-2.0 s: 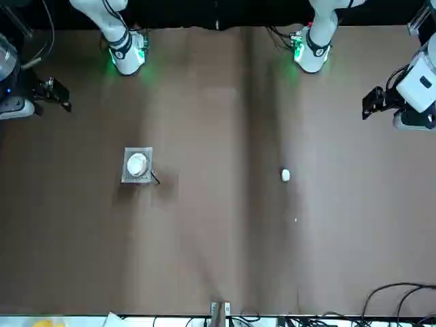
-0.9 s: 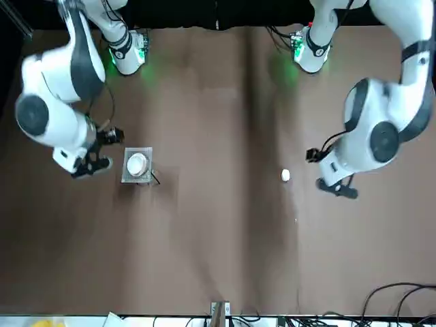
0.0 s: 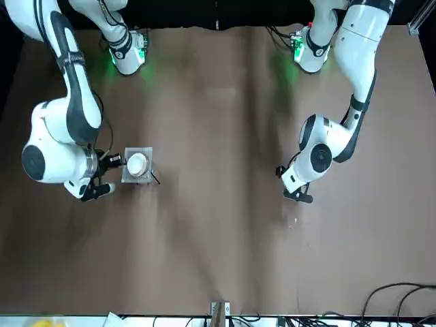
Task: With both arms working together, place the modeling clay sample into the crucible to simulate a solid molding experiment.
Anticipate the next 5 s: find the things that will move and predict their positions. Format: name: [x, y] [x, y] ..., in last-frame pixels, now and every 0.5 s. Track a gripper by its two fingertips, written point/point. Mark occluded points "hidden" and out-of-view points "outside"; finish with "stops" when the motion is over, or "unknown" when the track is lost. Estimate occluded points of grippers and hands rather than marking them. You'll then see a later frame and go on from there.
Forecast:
white crucible: [136, 164] [136, 164] [136, 164] [136, 164] [136, 164] [136, 163] [138, 158] [157, 148] [191, 147] [213, 148] [226, 147]
white modeling clay piece: hidden hidden hidden hidden hidden hidden hidden hidden [256, 150] [252, 145] [245, 138]
left gripper: [127, 164]/[125, 159] [131, 165]/[130, 159] [132, 165]/[131, 159] [132, 164]/[131, 160] [131, 163]/[131, 161] [131, 163]/[131, 160] [133, 159]/[132, 156] [152, 149]/[152, 146] [187, 147]/[187, 143] [209, 147]/[209, 143] [222, 145]/[222, 141]
right gripper: [282, 181]/[279, 170] [281, 180]/[279, 168] [282, 179]/[279, 169] [282, 179]/[280, 170] [283, 178]/[280, 170] [283, 177]/[280, 170] [283, 174]/[281, 167] [273, 167]/[272, 159] [259, 158]/[259, 150] [250, 150]/[249, 143] [243, 145]/[242, 138]

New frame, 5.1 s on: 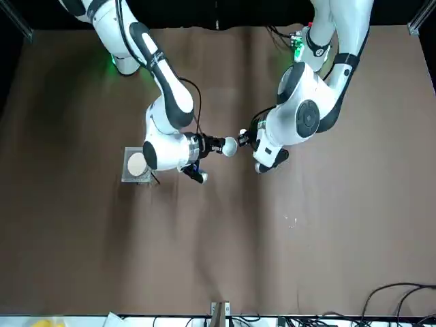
white crucible: [229, 146] [234, 143] [238, 140] [239, 138] [239, 139] [239, 139] [239, 140] [239, 140] [239, 141] [230, 146] [204, 159]
white modeling clay piece: [243, 136] [244, 137] [244, 139] [243, 139] [241, 138] [240, 138] [240, 138] [239, 139] [239, 141] [231, 146] [205, 158]
left gripper: [225, 145]/[225, 141] [230, 142]/[230, 138] [234, 139]/[234, 135] [235, 137]/[235, 133] [236, 137]/[236, 133] [236, 138]/[236, 134] [236, 138]/[236, 134] [236, 138]/[236, 134] [235, 139]/[235, 135] [226, 145]/[226, 141] [199, 158]/[199, 154]
right gripper: [241, 143]/[240, 136] [243, 145]/[242, 138] [244, 146]/[243, 140] [243, 146]/[243, 140] [240, 144]/[242, 137] [238, 144]/[242, 136] [238, 145]/[242, 136] [237, 150]/[245, 135] [241, 155]/[248, 141] [255, 159]/[260, 146] [283, 158]/[284, 148]

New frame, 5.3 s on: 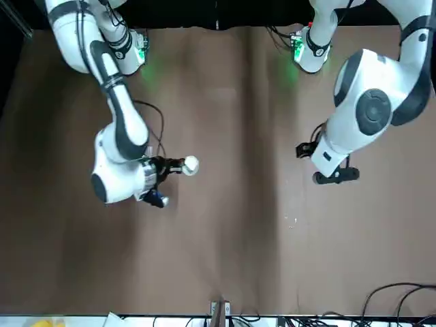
white crucible: [190, 166] [161, 171] [139, 170] [132, 167] [134, 166] stops
white modeling clay piece: [191, 164] [162, 170] [140, 168] [133, 165] [135, 164] stops
left gripper: [185, 165]/[185, 161] [156, 171]/[155, 168] [134, 170]/[133, 167] [128, 167]/[127, 164] stops
right gripper: [298, 158]/[298, 149] [317, 146]/[316, 137] [339, 130]/[338, 121] [349, 122]/[349, 113] [351, 120]/[351, 112] [351, 117]/[351, 108] [352, 114]/[352, 105] [351, 114]/[351, 105] [348, 117]/[348, 109] stops

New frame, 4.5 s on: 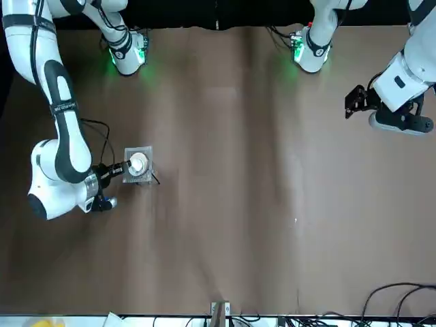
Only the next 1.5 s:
left gripper: [131, 168]/[131, 161] [130, 168]/[129, 162] [115, 162]/[114, 156] [101, 151]/[99, 144]

